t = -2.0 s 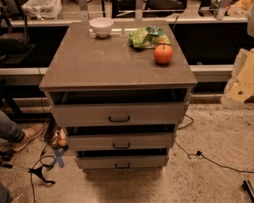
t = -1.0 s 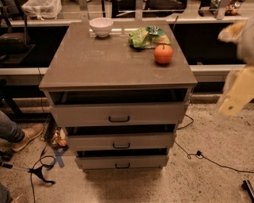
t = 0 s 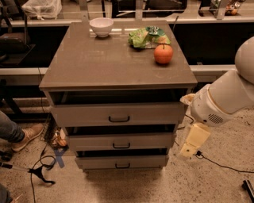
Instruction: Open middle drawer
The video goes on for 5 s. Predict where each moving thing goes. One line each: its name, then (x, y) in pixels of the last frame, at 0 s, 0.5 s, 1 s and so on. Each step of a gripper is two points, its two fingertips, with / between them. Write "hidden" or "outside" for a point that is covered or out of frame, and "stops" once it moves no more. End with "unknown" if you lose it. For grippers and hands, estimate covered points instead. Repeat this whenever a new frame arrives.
robot gripper: (181, 100)/(182, 157) (179, 110)/(177, 161) (174, 120)/(170, 166) (166, 131)/(162, 172) (164, 134)/(160, 174) (156, 134)/(155, 174) (149, 134)/(151, 173) (144, 132)/(147, 170) (143, 129)/(145, 167) (139, 129)/(141, 166) (135, 132)/(137, 163)

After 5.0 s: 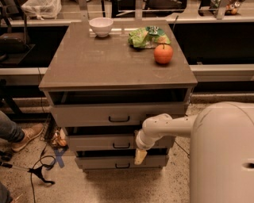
gray drawer with black handle: (121, 138) (121, 139) (121, 142) (121, 143) (121, 144) (121, 145) stops
robot gripper: (135, 132)/(137, 163) (137, 133)/(137, 156) (138, 136)/(139, 149) (138, 137)/(139, 149) (138, 138)/(139, 150) (139, 137)/(140, 154) (141, 132)/(142, 167) (140, 132)/(143, 168) (139, 135)/(143, 168) (139, 138)/(143, 165) (140, 143)/(142, 157)

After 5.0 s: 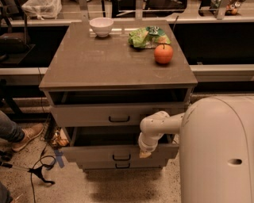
gray drawer with black handle: (121, 146) (121, 149) (121, 150) (121, 150) (121, 150) (121, 150) (121, 151) (121, 151) (121, 151) (121, 153) (121, 158)
robot gripper: (140, 143)/(142, 157) (142, 147)/(143, 160) (142, 148)/(144, 161) (144, 148)/(145, 162) (144, 149)/(145, 162) (145, 148)/(146, 165) (147, 147)/(149, 174) (148, 149)/(151, 179) (149, 150)/(152, 183) (150, 157)/(152, 179) (151, 167)/(153, 180)

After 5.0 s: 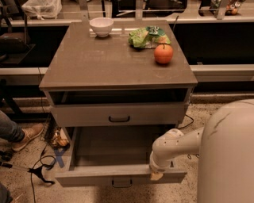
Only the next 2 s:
robot gripper: (151, 167)/(153, 180) (152, 168)/(154, 181) (152, 168)/(154, 181) (155, 161)/(158, 187) (158, 154)/(162, 192)

